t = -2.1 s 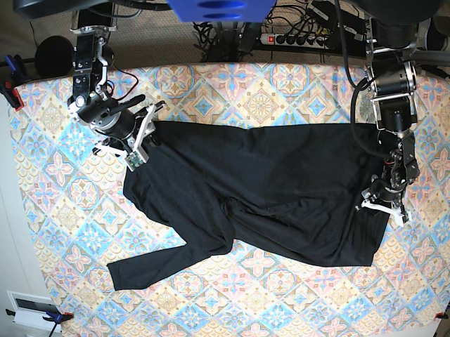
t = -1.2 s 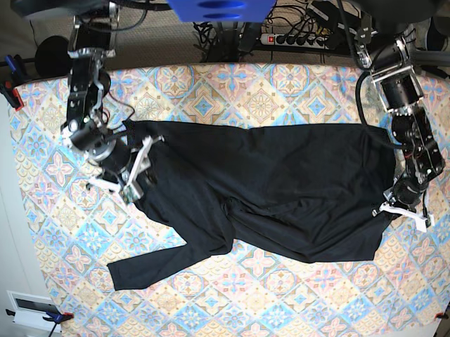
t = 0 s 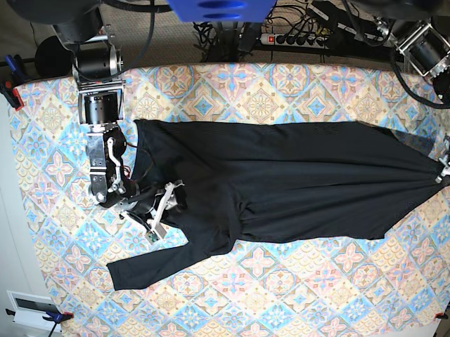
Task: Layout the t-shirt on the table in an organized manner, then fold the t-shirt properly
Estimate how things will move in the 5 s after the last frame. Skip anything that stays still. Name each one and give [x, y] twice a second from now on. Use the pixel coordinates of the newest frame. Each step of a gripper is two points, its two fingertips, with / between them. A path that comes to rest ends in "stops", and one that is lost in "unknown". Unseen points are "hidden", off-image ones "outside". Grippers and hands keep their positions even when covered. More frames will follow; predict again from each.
black long-sleeved t-shirt: [270, 184] [276, 182] [276, 182] [276, 182] [277, 189] [282, 227] [272, 275] [258, 273] [249, 241] [243, 214] [237, 187]
robot's left gripper: [442, 186]/[441, 186] [445, 178]/[445, 179] [444, 177]/[444, 177] [443, 176]/[443, 177] [438, 185]/[437, 185] [430, 239]/[430, 240] [426, 332]/[425, 332] [435, 319]/[435, 320] [422, 211]/[421, 211] [413, 154]/[412, 155] [410, 122]/[410, 123]
robot's right gripper: [181, 204]/[166, 211] [182, 198]/[167, 204] [188, 210]/[173, 215] [194, 203]/[182, 207] [200, 221]/[199, 222] [162, 306]/[161, 306] outside outside [105, 246]/[105, 246] [111, 160]/[111, 160] [113, 107]/[113, 107]

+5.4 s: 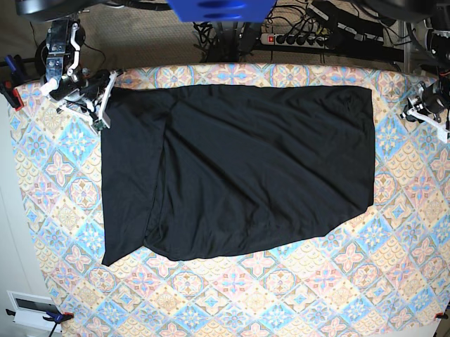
black long-sleeved t-shirt: [232, 165] [232, 165] [232, 165] [231, 165] [226, 161] [215, 149] [228, 147] [232, 146] [232, 146] [235, 143] [241, 138]
robot's left gripper: [409, 118]/[404, 120] [421, 182]/[416, 187] [381, 204]/[373, 212] [347, 203]/[339, 208] [341, 171]/[340, 171] [385, 108]/[383, 107] [414, 152]/[412, 153] [424, 152]/[414, 159] [423, 152]/[413, 158] [421, 155]/[411, 161] [402, 186]/[393, 194]
robot's right gripper: [106, 96]/[105, 97] [105, 111]/[95, 116] [109, 149]/[99, 153] [123, 162]/[113, 168] [146, 193]/[136, 199] [157, 210]/[148, 216] [195, 223]/[184, 235] [210, 237]/[198, 245] [194, 224]/[182, 231] [193, 207]/[192, 207] [188, 165]/[188, 166]

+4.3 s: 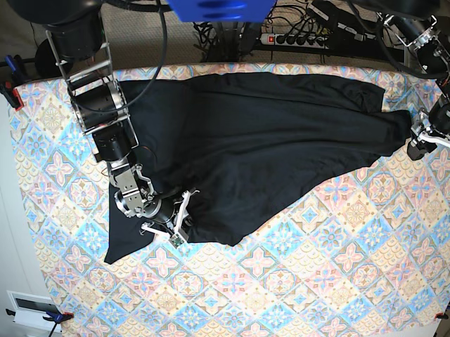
black long-sleeved t-shirt: [232, 145] [239, 140] [245, 133] stops
robot's left gripper: [420, 152]/[410, 159] [415, 174]/[406, 181] [358, 210]/[346, 216] [272, 213]/[259, 216] [243, 191]/[229, 188] [245, 202]/[244, 202] [258, 214]/[255, 213] [247, 198]/[231, 189] [217, 190]/[216, 190] [228, 196]/[227, 195] [239, 226]/[239, 226]
robot's right gripper: [190, 214]/[187, 216] [190, 187]/[189, 187] [181, 121]/[181, 122] [148, 117]/[147, 118] [149, 118]/[148, 119] [149, 118]/[148, 119] [149, 118]/[148, 119] [149, 118]/[148, 119] [149, 118]/[148, 119] [149, 118]/[148, 119] [149, 129]/[148, 130]

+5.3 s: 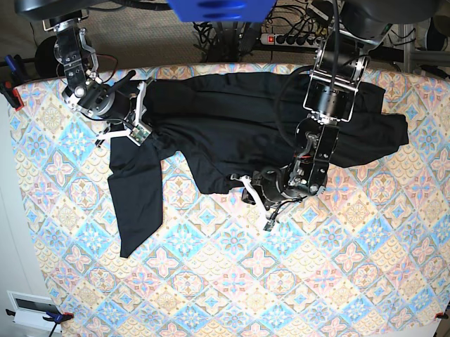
black long-sleeved t-shirt: [245, 131] [244, 131] [244, 131] [244, 131] [245, 134] [244, 138] [243, 140] [240, 141] [236, 142] [237, 142] [240, 142]
robot's left gripper: [236, 201]/[233, 200] [244, 186]/[232, 179] [235, 184]/[220, 177] [211, 178]/[204, 175] [232, 209]/[232, 208] [259, 247]/[258, 247] [298, 263]/[297, 262] [325, 259]/[311, 254] [314, 209]/[299, 205] [310, 232]/[309, 231] [381, 292]/[380, 292]
robot's right gripper: [148, 127]/[147, 128] [149, 126]/[148, 127] [149, 126]/[148, 127] [149, 126]/[148, 127] [149, 127]/[148, 128] [149, 147]/[148, 148] [154, 168]/[153, 169] [141, 186]/[140, 187] [136, 192]/[135, 193] [139, 189]/[138, 189] [139, 188]/[138, 189]

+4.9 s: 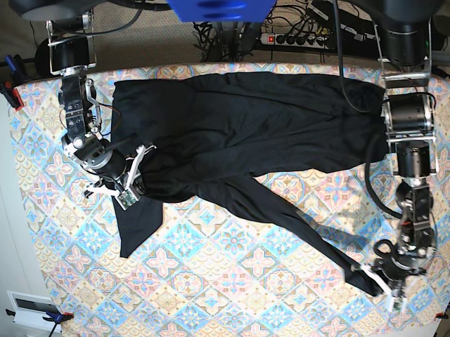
black long-sleeved t-shirt: [240, 143] [240, 142] [240, 142] [240, 142] [245, 145] [266, 163] [266, 176] [255, 193] [253, 197] [253, 197] [260, 199]
robot's left gripper: [372, 287]/[371, 287] [406, 308]/[405, 308] [411, 256]/[392, 258] [380, 182]/[363, 182] [365, 155]/[357, 155] [415, 222]/[413, 222] [405, 245]/[404, 246] [417, 253]/[409, 257] [382, 230]/[374, 232] [348, 220]/[340, 220] [390, 211]/[382, 211]
robot's right gripper: [139, 189]/[138, 190] [137, 184]/[136, 185] [149, 177]/[148, 177] [152, 203]/[151, 204] [153, 204]/[152, 205] [155, 206]/[153, 206] [149, 237]/[148, 238] [137, 272]/[130, 274] [136, 256]/[127, 259] [130, 215]/[122, 218] [125, 208]/[112, 213]

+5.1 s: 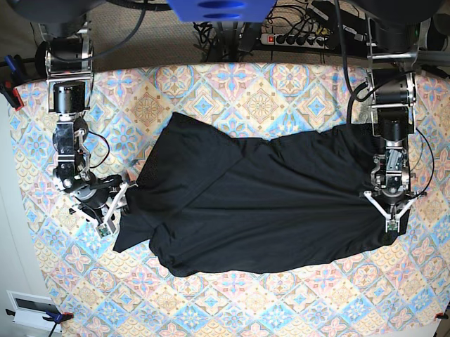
black long-sleeved t-shirt: [262, 199] [262, 199] [262, 199] [262, 199] [262, 199] [262, 199] [265, 199] [267, 199] [270, 198] [272, 197] [274, 195]
robot's left gripper: [396, 209]/[388, 209] [394, 220]/[386, 220] [390, 211]/[382, 211] [382, 204]/[375, 206] [381, 204]/[373, 207] [374, 204]/[366, 206] [391, 202]/[384, 205] [389, 192]/[382, 196] [387, 192]/[380, 195] [361, 190]/[353, 191] [313, 170]/[304, 168]
robot's right gripper: [126, 208]/[112, 213] [117, 228]/[104, 230] [121, 226]/[106, 229] [147, 223]/[131, 228] [136, 221]/[121, 223] [134, 211]/[127, 212] [132, 216]/[132, 216] [155, 194]/[154, 194] [236, 110]/[236, 111] [251, 107]/[249, 113] [219, 157]/[213, 167]

